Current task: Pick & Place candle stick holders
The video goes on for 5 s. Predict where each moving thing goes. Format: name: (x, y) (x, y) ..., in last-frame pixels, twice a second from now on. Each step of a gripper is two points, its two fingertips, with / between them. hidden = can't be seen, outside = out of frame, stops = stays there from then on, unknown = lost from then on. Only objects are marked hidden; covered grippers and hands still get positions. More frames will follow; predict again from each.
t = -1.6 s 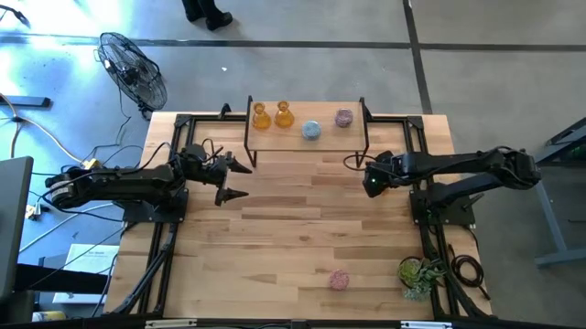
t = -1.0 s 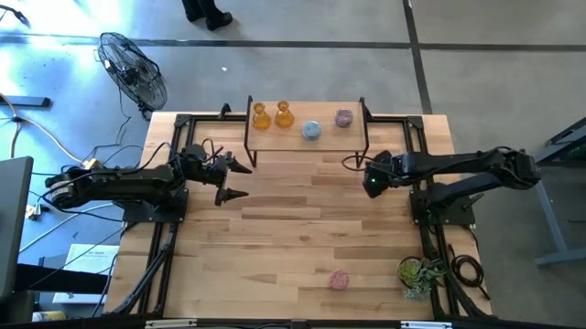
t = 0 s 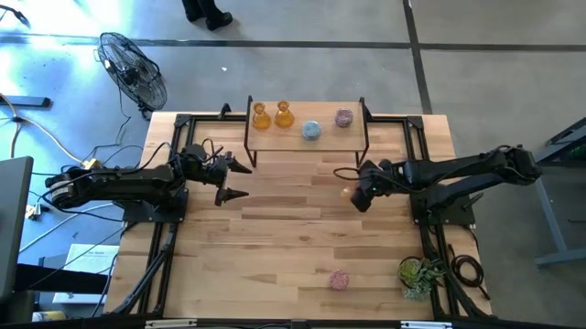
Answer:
amber glass candlestick holder: (352, 191) (334, 185) (320, 178) (318, 172) (314, 171) (311, 171) (306, 181) (303, 190) stops
robot's left gripper: (253, 172)/(249, 194) (253, 173)/(249, 194) (253, 173)/(249, 194) (252, 173)/(250, 193) (256, 175)/(247, 192) (262, 166)/(249, 187) (278, 177)/(267, 200) (299, 177)/(291, 198) (310, 180)/(302, 201) (314, 192)/(304, 212) (315, 194)/(307, 212)
robot's right gripper: (355, 189)/(360, 183) (338, 189)/(341, 182) (327, 175)/(330, 165) (327, 172)/(330, 162) (321, 169)/(324, 159) (321, 169)/(324, 159) (315, 179)/(317, 169) (313, 189)/(314, 179) stops

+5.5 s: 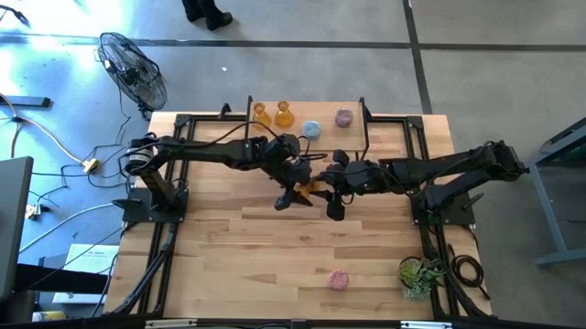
amber glass candlestick holder: (303, 191) (303, 192) (303, 192) (300, 193) (299, 177) (278, 142) (272, 134) stops
robot's left gripper: (317, 194)/(312, 206) (319, 190)/(316, 199) (318, 191)/(315, 199) (313, 195)/(311, 202) (313, 177)/(312, 184) (292, 136)/(293, 145) (281, 118)/(284, 126) stops
robot's right gripper: (310, 191)/(312, 181) (311, 190)/(312, 180) (309, 190)/(311, 174) (310, 183)/(315, 166) (332, 175)/(343, 160) (345, 183)/(358, 168) (352, 194)/(365, 179) (351, 196)/(364, 181) stops

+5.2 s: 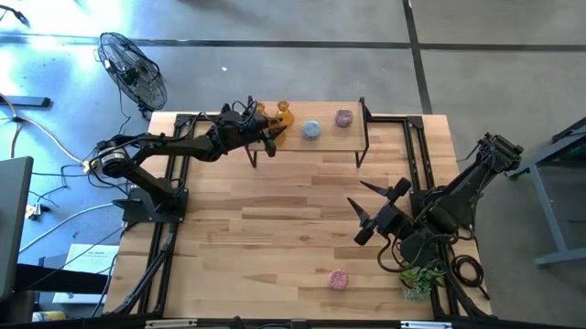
robot's left gripper: (284, 119)/(287, 125) (284, 119)/(288, 126) (284, 119)/(290, 131) (282, 115)/(292, 133) (287, 115)/(295, 134) (289, 112)/(295, 133) (287, 114)/(288, 139) (278, 153)/(269, 177) (264, 194)/(252, 217) (257, 209)/(246, 235) (233, 219)/(221, 246)
robot's right gripper: (349, 197)/(360, 182) (349, 198)/(360, 183) (348, 199)/(359, 183) (348, 199)/(359, 183) (348, 199)/(359, 183) (348, 200)/(359, 184) (347, 202)/(357, 186) (341, 225)/(346, 207) (340, 231)/(344, 213) (338, 248)/(339, 229) (333, 263)/(335, 247)

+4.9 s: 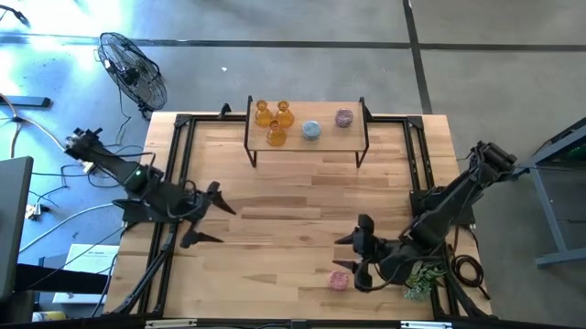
robot's left gripper: (237, 215)/(225, 242) (225, 227)/(212, 254) (225, 221)/(215, 249) (224, 220)/(215, 248) (224, 220)/(215, 248) (225, 219)/(217, 246) (232, 224)/(224, 251) (232, 226)/(222, 252) stops
robot's right gripper: (333, 261)/(335, 244) (329, 258)/(331, 240) (327, 250)/(331, 230) (325, 252)/(333, 223) (330, 267)/(331, 236) (344, 279)/(346, 250) (341, 285)/(353, 261) (336, 289)/(349, 267) stops

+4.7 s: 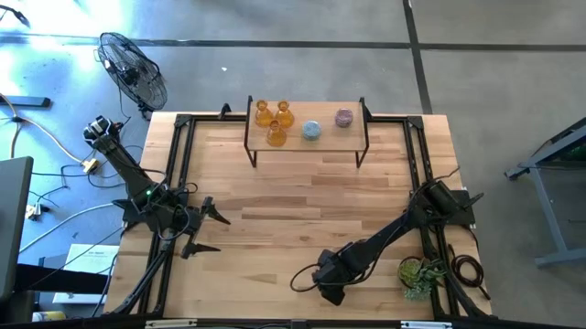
pink round candle tin: hidden hidden hidden hidden hidden hidden hidden hidden hidden (343, 226) (360, 200)
robot's right gripper: (335, 290)/(346, 269) (333, 288)/(344, 268) (327, 280)/(337, 259) (327, 282)/(338, 261) (335, 284)/(346, 264) (338, 285)/(349, 265) (339, 280)/(348, 264) (330, 274)/(337, 258) (318, 260)/(325, 238) (335, 223)/(348, 200) (382, 149)/(401, 129)

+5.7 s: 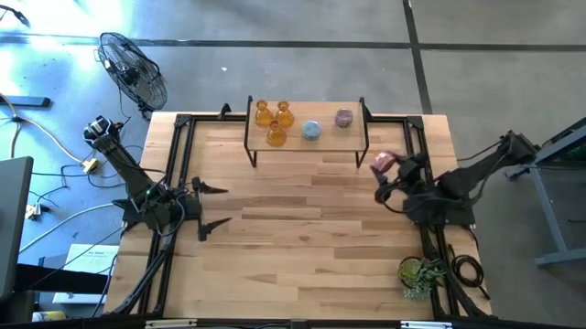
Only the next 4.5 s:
pink round candle tin: (384, 163) (360, 155) (337, 147) (337, 134) hidden (337, 137) stops
robot's left gripper: (229, 193)/(232, 220) (227, 193)/(228, 220) (226, 193)/(227, 220) (227, 195)/(227, 221) (227, 196)/(226, 222) (227, 196)/(226, 223) (227, 199)/(225, 225) stops
robot's right gripper: (372, 164)/(387, 152) (343, 162)/(353, 149) (321, 156)/(331, 143) (328, 141)/(340, 131) (336, 141)/(349, 132) (330, 144)/(343, 135) (330, 147)/(344, 137) (328, 145)/(344, 134) (332, 140)/(347, 126) (362, 142)/(378, 123)

